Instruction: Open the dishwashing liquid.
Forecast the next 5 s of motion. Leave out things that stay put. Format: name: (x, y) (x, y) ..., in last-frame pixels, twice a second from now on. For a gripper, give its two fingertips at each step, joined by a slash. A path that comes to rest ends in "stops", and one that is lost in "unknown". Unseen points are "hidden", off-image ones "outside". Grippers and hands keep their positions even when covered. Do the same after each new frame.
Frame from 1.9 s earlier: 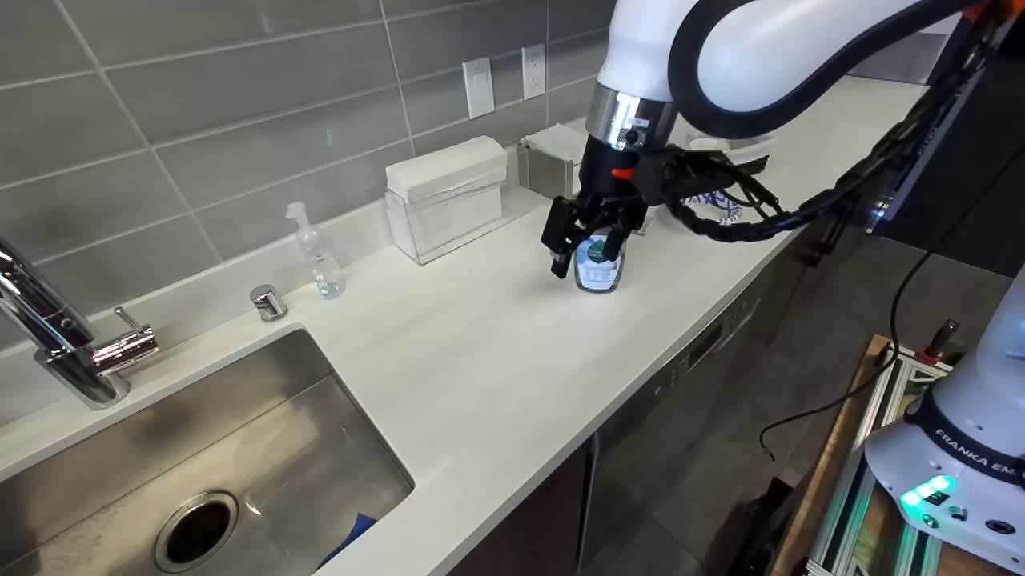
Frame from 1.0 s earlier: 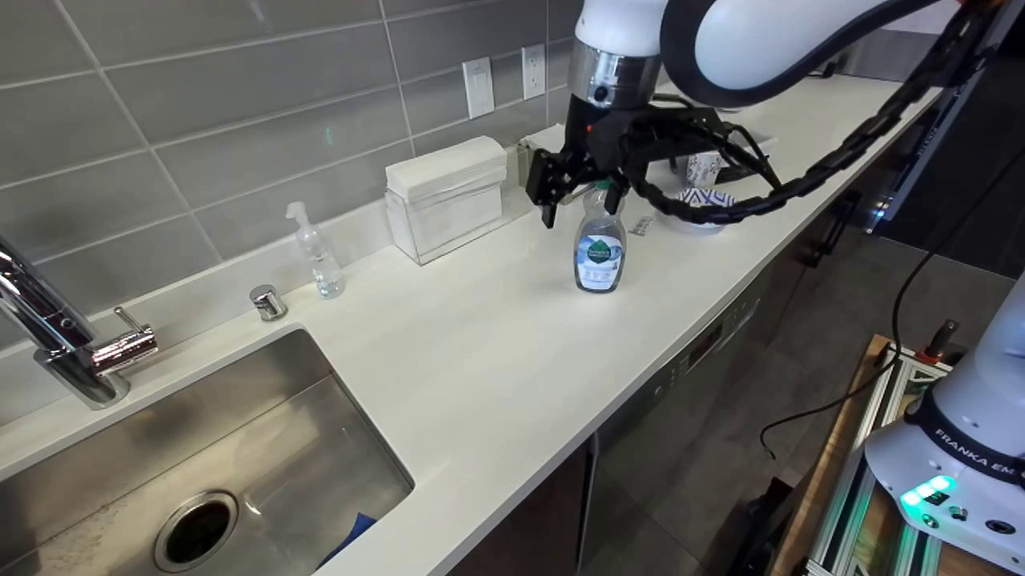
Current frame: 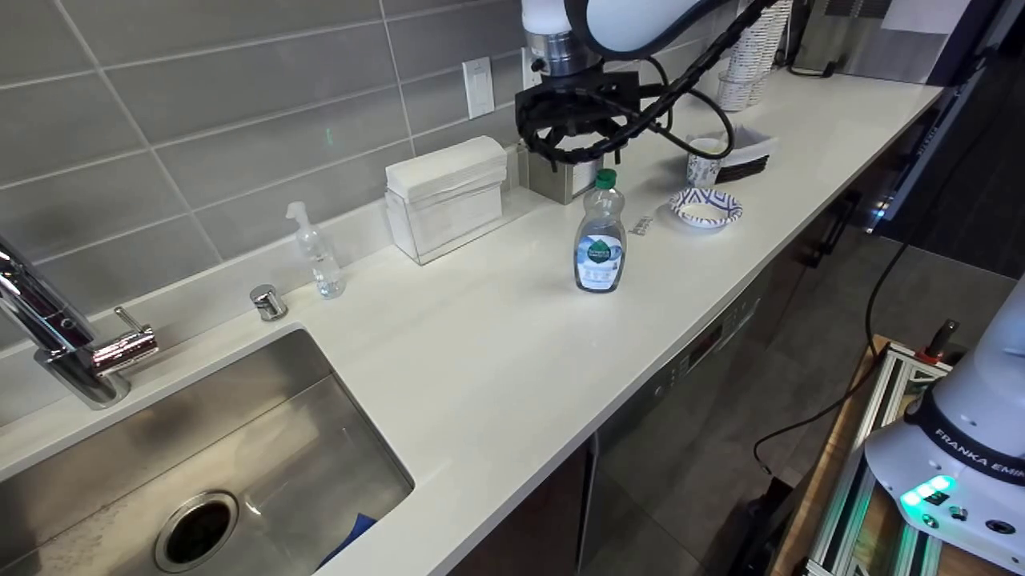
gripper: (615, 159)/(558, 168) (616, 166)/(559, 168) (619, 163)/(567, 161) (612, 169)/(575, 167) (622, 171)/(585, 171) (623, 172)/(587, 172) (618, 174)/(593, 174) (615, 173)/(596, 173) (620, 169)/(595, 169) (624, 160)/(596, 159) (625, 168)/(593, 170)

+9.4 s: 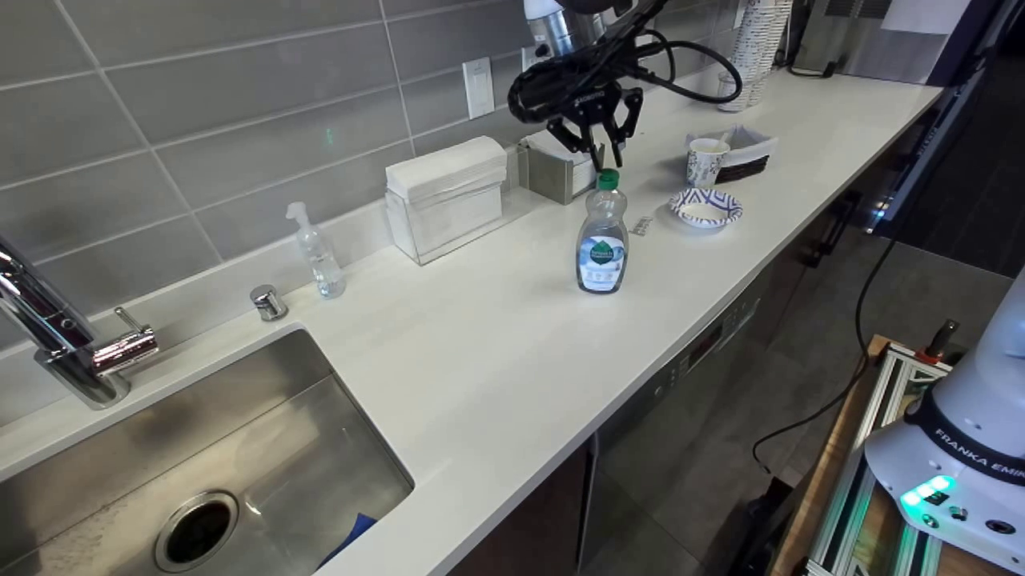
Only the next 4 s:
gripper: (620, 163)/(601, 168) (615, 165)/(596, 171) (617, 168)/(596, 174) (617, 165)/(610, 168) (616, 157)/(614, 157) (624, 151)/(604, 157) (631, 138)/(578, 149) (636, 137)/(576, 153) (669, 89)/(616, 112)

